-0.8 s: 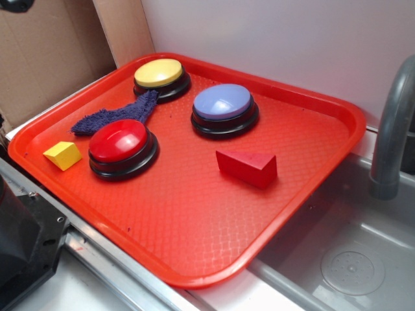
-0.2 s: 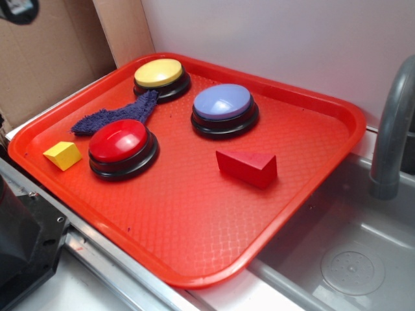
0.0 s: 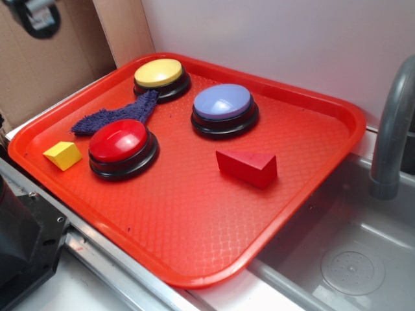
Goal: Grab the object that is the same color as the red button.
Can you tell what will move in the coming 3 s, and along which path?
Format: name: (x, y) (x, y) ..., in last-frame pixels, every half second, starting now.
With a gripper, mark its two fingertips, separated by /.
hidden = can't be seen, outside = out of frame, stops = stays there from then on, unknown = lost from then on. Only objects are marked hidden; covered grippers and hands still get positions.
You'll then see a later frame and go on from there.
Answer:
red triangular block: (248, 167) (248, 167) (248, 167) (246, 165) (231, 151) (217, 138) (203, 125)
robot's right gripper: (33, 7)/(56, 29) (135, 37)/(135, 74) (213, 91)/(199, 128) (245, 128)/(228, 166) (262, 159)/(244, 197) (262, 171)/(251, 193) (222, 126)/(220, 146)

